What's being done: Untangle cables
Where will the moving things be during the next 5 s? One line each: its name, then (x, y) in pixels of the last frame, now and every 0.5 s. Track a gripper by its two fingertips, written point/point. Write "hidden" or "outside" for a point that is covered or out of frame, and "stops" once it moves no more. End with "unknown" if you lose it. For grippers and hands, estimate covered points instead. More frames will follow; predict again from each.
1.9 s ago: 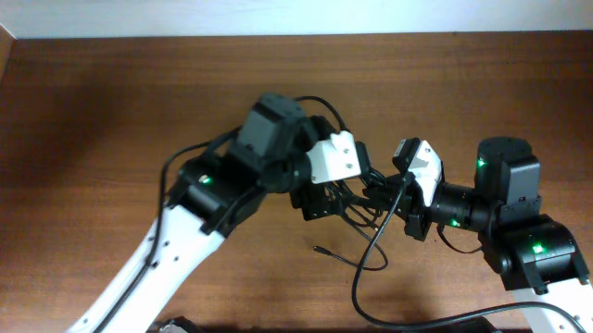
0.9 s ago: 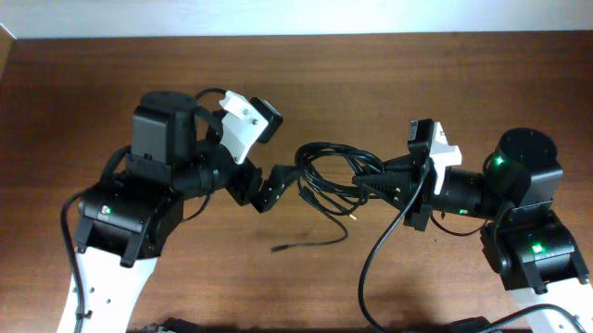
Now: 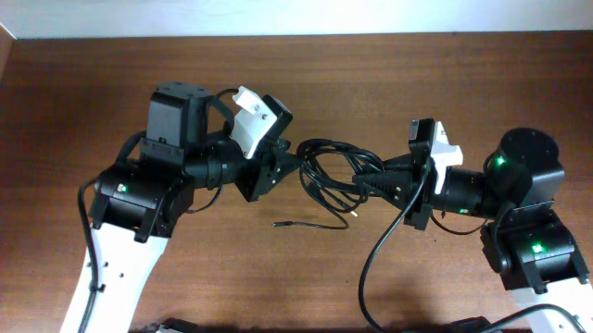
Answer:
black cable with silver plug: (335, 183) (338, 183) (340, 182) (329, 177) (317, 171) (326, 167) (350, 171) (364, 176) (368, 178) (371, 178) (375, 167)
black cable with small plug: (335, 173) (338, 171) (340, 169) (329, 164) (318, 156) (328, 152) (353, 154) (366, 158) (369, 163) (371, 165) (366, 160)
black cable with black plugs: (335, 176) (337, 175) (339, 173) (328, 168) (317, 159) (327, 155) (351, 158) (364, 162) (368, 166) (370, 169) (366, 162)
robot's left gripper: (290, 146)/(302, 160) (309, 153)/(309, 153) (310, 153)/(310, 153) (300, 147)/(300, 147) (281, 142)/(281, 142) (296, 148)/(296, 148) (331, 152)/(331, 152) (337, 159)/(337, 159) (354, 167)/(354, 167) (357, 171)/(357, 171) (328, 158)/(328, 158)
robot's right gripper: (356, 174)/(356, 174) (355, 176)/(356, 175) (353, 187)/(357, 166) (349, 202)/(359, 151) (352, 164)/(376, 138) (349, 178)/(364, 155) (346, 175)/(359, 157) (354, 157)/(367, 150) (356, 152)/(370, 147) (362, 151)/(362, 151) (371, 158)/(371, 158)

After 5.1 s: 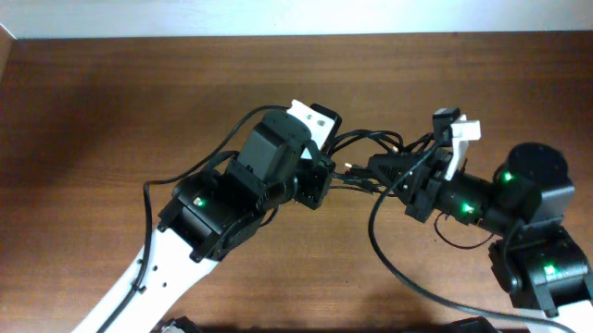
black cable with silver plug: (376, 165) (377, 168) (362, 167) (347, 168) (332, 175) (318, 177) (324, 177) (330, 176) (354, 186) (369, 196) (378, 198)
black cable with small plug: (365, 159) (360, 162) (336, 158) (313, 154) (287, 148) (270, 143) (284, 145) (297, 148) (327, 155) (350, 167) (362, 176)
black cable with black plugs: (365, 161) (359, 164) (336, 161) (312, 158) (286, 151) (271, 146) (285, 148) (298, 151) (328, 159) (349, 170) (361, 180)
robot's left gripper: (326, 158)/(326, 158) (321, 157)/(321, 157) (298, 149)/(298, 149) (277, 139)/(277, 139) (246, 131)/(246, 131) (226, 130)/(226, 130) (219, 129)/(219, 129) (261, 138)/(261, 138) (297, 144)/(297, 144) (329, 158)/(329, 158) (349, 174)/(349, 174)
robot's right gripper: (373, 160)/(373, 160) (375, 164)/(375, 163) (373, 161)/(373, 160) (370, 165)/(370, 164) (366, 184)/(366, 184) (363, 202)/(364, 201) (357, 203)/(379, 194) (356, 200)/(379, 189) (350, 192)/(364, 176) (351, 185)/(369, 171) (354, 172)/(373, 162)

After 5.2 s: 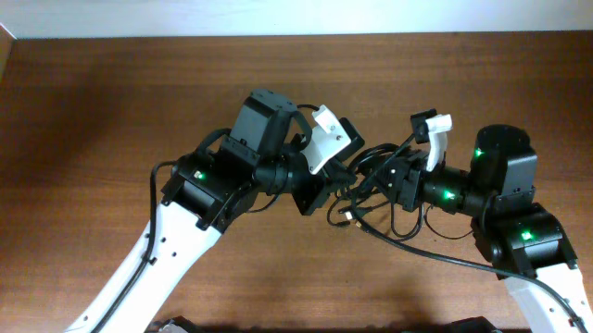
black cable with silver plug: (382, 197) (382, 203) (365, 188) (343, 182) (325, 176) (315, 171) (304, 175) (285, 187) (272, 197) (287, 199) (301, 201)
black cable with small plug: (367, 179) (367, 178) (339, 162) (304, 155) (269, 150) (246, 147) (237, 146) (232, 146) (234, 145) (262, 142) (291, 138)
black cable with black plugs: (365, 183) (365, 181) (341, 166) (307, 159) (274, 155) (251, 153) (243, 152) (239, 154) (241, 155) (268, 154) (296, 153)
robot's left gripper: (354, 178)/(354, 178) (348, 172)/(348, 172) (302, 149)/(302, 149) (243, 145)/(243, 145) (212, 142)/(212, 142) (185, 142)/(185, 142) (178, 142)/(178, 142) (177, 142)/(177, 142) (185, 141)/(185, 141) (253, 119)/(253, 119) (255, 118)/(255, 118)
robot's right gripper: (361, 165)/(368, 162) (364, 164)/(364, 164) (352, 170)/(352, 170) (350, 173)/(350, 173) (350, 174)/(350, 174) (350, 175)/(350, 174) (350, 184)/(350, 184) (370, 192)/(371, 192) (361, 190)/(389, 186) (356, 184)/(386, 184) (356, 177)/(387, 178)

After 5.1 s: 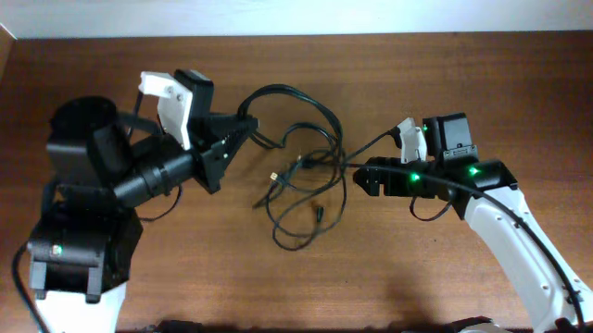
black cable with silver plug: (304, 202) (287, 215) (278, 211) (278, 215) (278, 215) (278, 215) (278, 215) (279, 214) (321, 185) (392, 121) (396, 102)
black cable with small plug: (296, 137) (291, 119) (274, 143) (266, 185) (266, 185) (266, 185) (265, 185) (265, 185) (272, 194) (310, 191) (321, 190)
black cable with black plugs: (301, 153) (294, 138) (276, 157) (266, 190) (266, 190) (266, 190) (266, 190) (266, 190) (272, 194) (310, 188) (321, 186)
robot's left gripper: (253, 120)/(253, 120) (243, 107)/(243, 107) (212, 111)/(242, 118) (182, 139)/(235, 139) (172, 156)/(225, 150) (166, 156)/(219, 150) stops
robot's right gripper: (355, 177)/(386, 178) (337, 189)/(357, 178) (336, 190)/(354, 179) (336, 188)/(355, 181) (309, 207)/(335, 192) (262, 215)/(289, 205) (261, 214)/(270, 210) (265, 211)/(265, 211) (343, 146)/(343, 146) (456, 47)/(456, 47) outside

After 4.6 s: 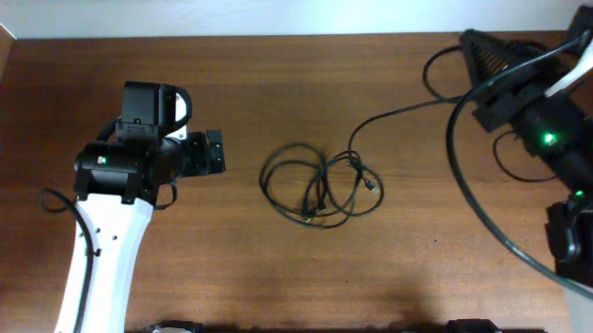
black cable with silver plug: (408, 107) (393, 101) (378, 94) (363, 87) (452, 112) (562, 146) hidden hidden hidden hidden hidden
robot's right gripper: (470, 33)/(470, 33) outside outside outside outside outside outside outside outside (419, 127)/(456, 144) (357, 176)/(394, 184)

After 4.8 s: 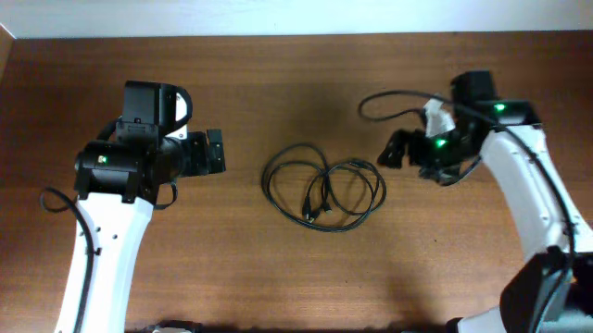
black cable with small plug: (323, 193) (324, 188) (325, 183) (334, 151) (407, 81) (478, 84) (545, 100) (567, 137) (559, 138) stops
robot's right gripper: (380, 161)/(417, 172) (343, 190)/(378, 199) (344, 200)/(344, 200) (358, 75)/(358, 75) outside outside outside outside outside (580, 98)/outside outside

